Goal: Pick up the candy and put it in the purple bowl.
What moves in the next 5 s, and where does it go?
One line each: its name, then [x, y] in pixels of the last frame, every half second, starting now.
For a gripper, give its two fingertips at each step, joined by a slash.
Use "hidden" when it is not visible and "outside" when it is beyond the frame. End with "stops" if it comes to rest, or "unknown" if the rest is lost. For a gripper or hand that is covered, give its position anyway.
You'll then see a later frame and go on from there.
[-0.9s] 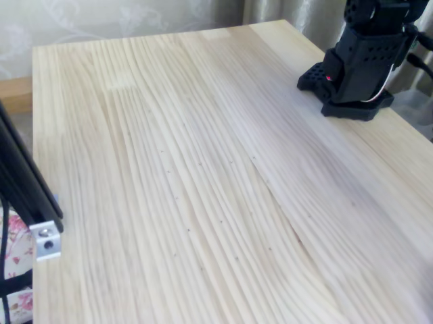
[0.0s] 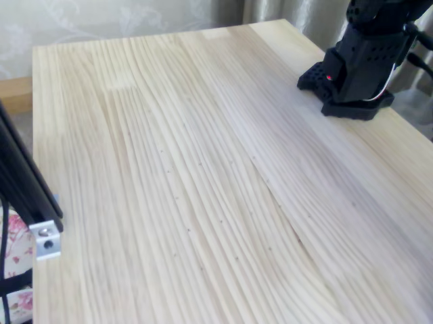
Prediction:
black robot gripper: outside outside outside outside [279, 117]/[276, 113] [263, 111]/[261, 107] [238, 101]/[236, 97] [217, 93]/[216, 89] stops

